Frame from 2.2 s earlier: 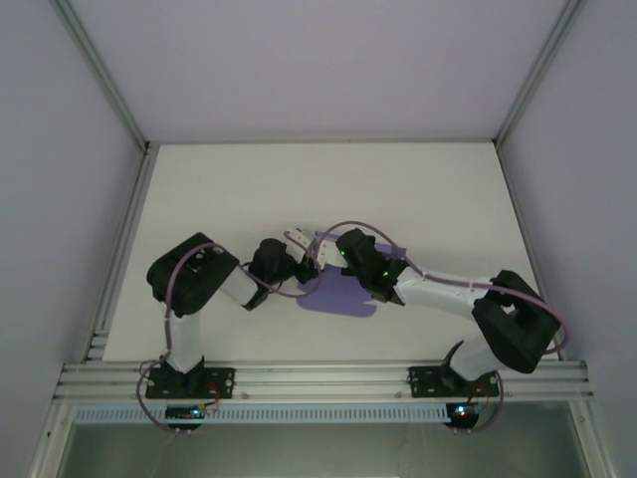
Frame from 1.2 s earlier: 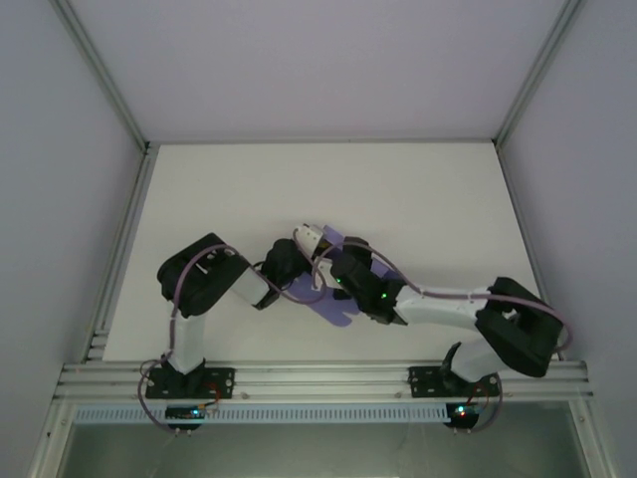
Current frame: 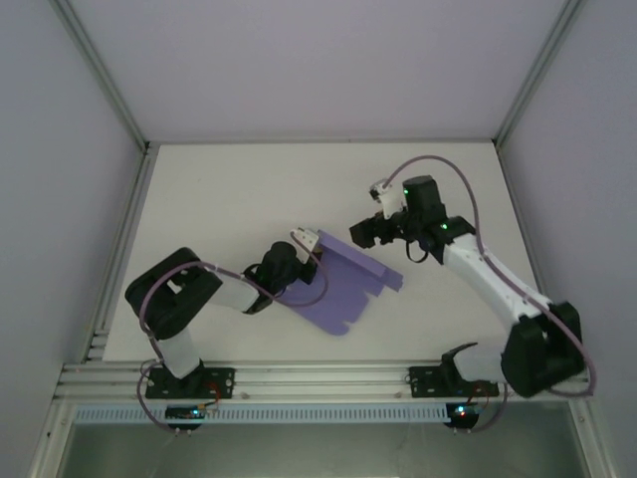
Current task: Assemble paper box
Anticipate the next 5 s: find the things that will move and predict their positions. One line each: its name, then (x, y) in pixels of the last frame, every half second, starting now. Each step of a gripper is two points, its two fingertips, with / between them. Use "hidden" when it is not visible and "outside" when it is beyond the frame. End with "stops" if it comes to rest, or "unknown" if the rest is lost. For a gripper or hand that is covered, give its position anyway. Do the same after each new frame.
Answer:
purple paper box: (335, 280) (334, 285) (332, 287) (333, 284) (328, 270) (317, 261) (310, 260) stops
robot's left gripper: (318, 244)/(319, 245) (317, 251)/(318, 251) (315, 249)/(319, 252) (318, 243)/(319, 243) (305, 235)/(306, 235) (280, 229)/(282, 229) (276, 230)/(278, 230) (277, 234)/(279, 234) (264, 232)/(265, 231) (270, 236)/(272, 236) (274, 240)/(276, 239)
robot's right gripper: (352, 228)/(375, 214) (330, 250)/(345, 238) (328, 257)/(338, 248) (330, 253)/(339, 246) (345, 241)/(366, 229) (361, 220)/(393, 203) (337, 232)/(366, 213) (326, 229)/(358, 212) (377, 238)/(412, 231) (373, 250)/(406, 247) (348, 238)/(380, 231)

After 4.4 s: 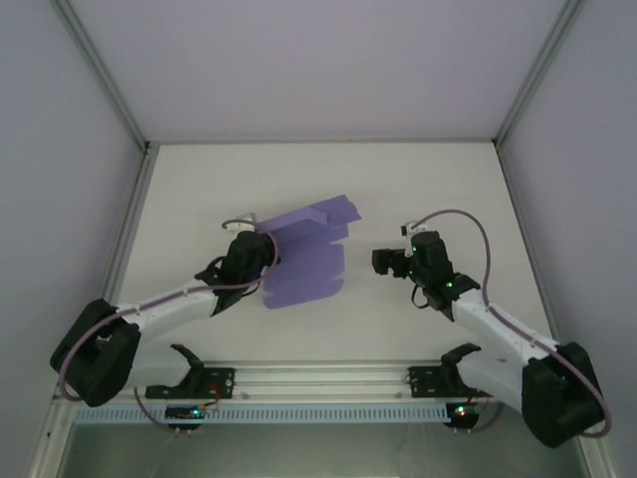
purple paper box: (306, 251) (309, 254) (307, 262) (307, 267) (312, 265) (314, 264) stops
robot's left gripper: (268, 234)/(269, 234) (273, 240)/(275, 239) (274, 240)/(276, 239) (277, 242)/(279, 241) (280, 240)/(282, 240) (281, 239)/(282, 239) (285, 241)/(287, 241) (287, 244)/(289, 244) (292, 245)/(294, 244) (291, 236)/(293, 236) (294, 236)/(296, 236)
robot's right gripper: (378, 251)/(411, 248) (352, 238)/(383, 231) (339, 240)/(371, 225) (335, 247)/(363, 223) (340, 240)/(370, 217) (366, 238)/(389, 221) (361, 227)/(367, 223) (361, 223)/(362, 222) (361, 217)/(362, 217) (378, 235)/(406, 220) (375, 236)/(392, 229)

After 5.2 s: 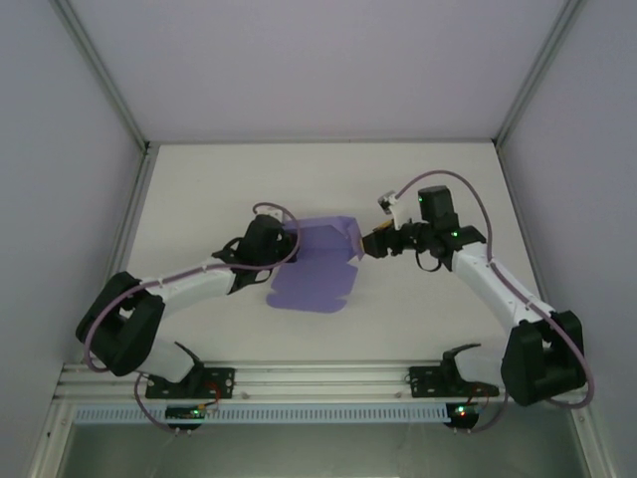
purple paper box: (316, 262) (314, 260) (318, 255) (325, 246) (333, 247) (336, 248) (336, 250) (339, 247) (343, 235) (349, 225) (347, 231)
robot's left gripper: (293, 235)/(295, 235) (291, 236)/(293, 235) (286, 236)/(287, 235) (293, 232)/(295, 232) (298, 236)/(300, 235) (304, 233)/(305, 233) (304, 237)/(305, 236) (307, 237)/(309, 236) (309, 229)/(310, 228) (310, 218)/(311, 218) (306, 230)/(307, 229)
robot's right gripper: (360, 240)/(373, 230) (336, 247)/(346, 237) (336, 229)/(341, 226) (348, 211)/(350, 210) (351, 218)/(359, 216) (352, 221)/(369, 213) (353, 225)/(367, 217) (359, 215)/(359, 215) (363, 199)/(365, 198) (362, 182)/(363, 181) (355, 203)/(367, 195)

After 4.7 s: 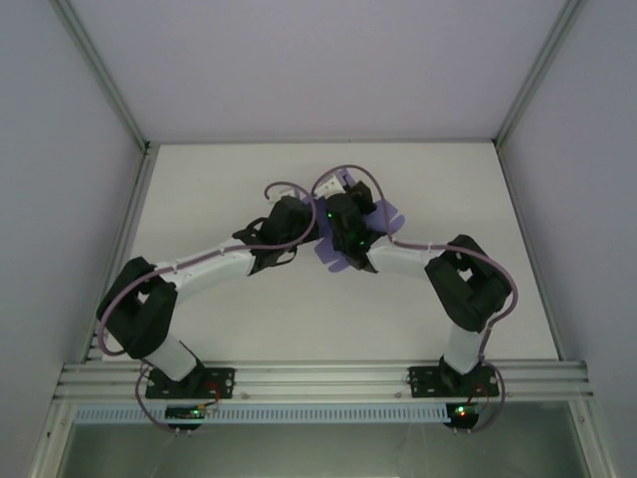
purple paper box: (351, 221) (344, 237) (336, 253) (326, 276) (307, 295) (307, 285) (306, 278) (306, 276) (306, 276) (306, 275) (304, 259)
robot's left gripper: (310, 218)/(311, 218) (302, 237)/(304, 236) (301, 239)/(303, 238) (316, 237)/(318, 238) (304, 262)/(305, 264) (306, 258)/(306, 260) (303, 248)/(304, 255) (317, 235)/(326, 260) (256, 172)/(292, 183) (202, 237)/(237, 226) (198, 246)/(231, 233)
robot's right gripper: (360, 184)/(364, 181) (352, 217)/(371, 204) (351, 227)/(383, 207) (398, 226)/(435, 223) (406, 237)/(442, 236) (411, 238)/(447, 239) (411, 238)/(446, 238) (408, 239)/(442, 239) (392, 240)/(425, 234) (300, 254)/(311, 234) (311, 251)/(313, 248)

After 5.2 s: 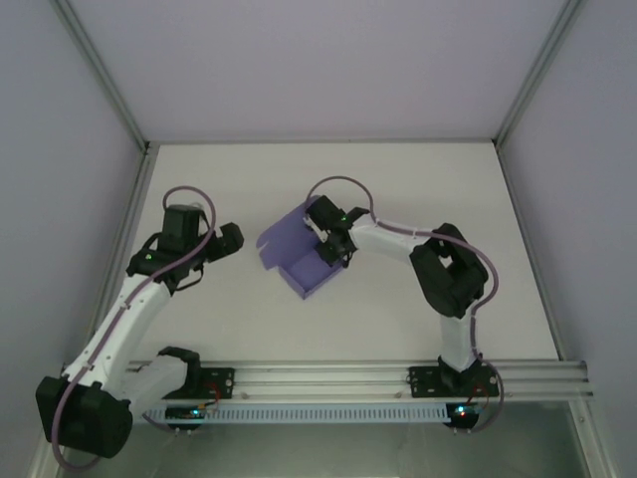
purple paper box: (303, 248) (313, 249) (313, 250) (314, 250) (314, 251) (313, 251) (311, 250) (309, 246) (318, 216) stops
robot's left gripper: (198, 245)/(231, 231) (210, 239)/(243, 228) (251, 190)/(276, 206) (281, 202)/(287, 227) (286, 211)/(287, 222) (286, 220)/(286, 224) (282, 229)/(282, 230) (280, 221)/(280, 222) (293, 191)/(294, 191) stops
robot's right gripper: (330, 249)/(332, 248) (328, 270)/(344, 264) (344, 247)/(374, 231) (344, 236)/(356, 224) (348, 238)/(353, 232) (349, 239)/(352, 235) (346, 239)/(349, 234) (342, 232)/(342, 231) (347, 204)/(347, 203) (343, 195)/(344, 195) (343, 199)/(344, 199)

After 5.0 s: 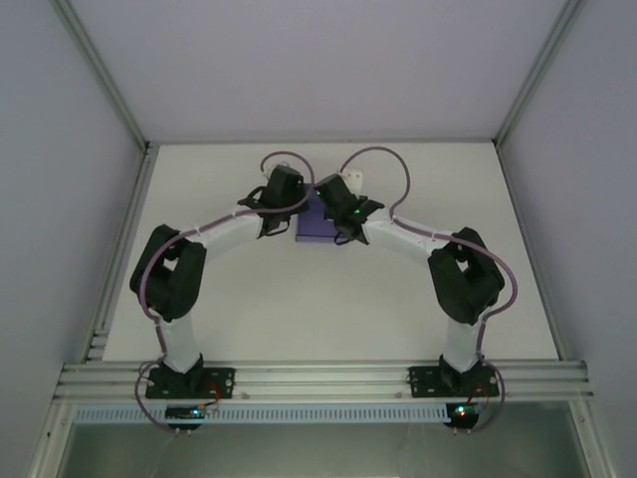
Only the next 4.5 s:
purple paper box: (321, 213) (318, 223) (317, 230) (317, 238) (314, 240) (312, 238) (311, 239) (313, 251) stops
robot's left gripper: (297, 193)/(297, 193) (296, 207)/(296, 207) (294, 210)/(295, 210) (294, 221)/(295, 221) (290, 251)/(300, 250) (242, 227)/(274, 216) (273, 204)/(297, 195) (290, 228)/(303, 221) (292, 236)/(303, 229) (294, 236)/(306, 231)
robot's right gripper: (343, 199)/(344, 199) (344, 212)/(344, 212) (341, 214)/(342, 214) (343, 227)/(344, 227) (343, 235)/(344, 235) (342, 236)/(342, 236) (339, 234)/(340, 234) (337, 254)/(348, 251) (344, 267)/(367, 260) (348, 236)/(373, 227)

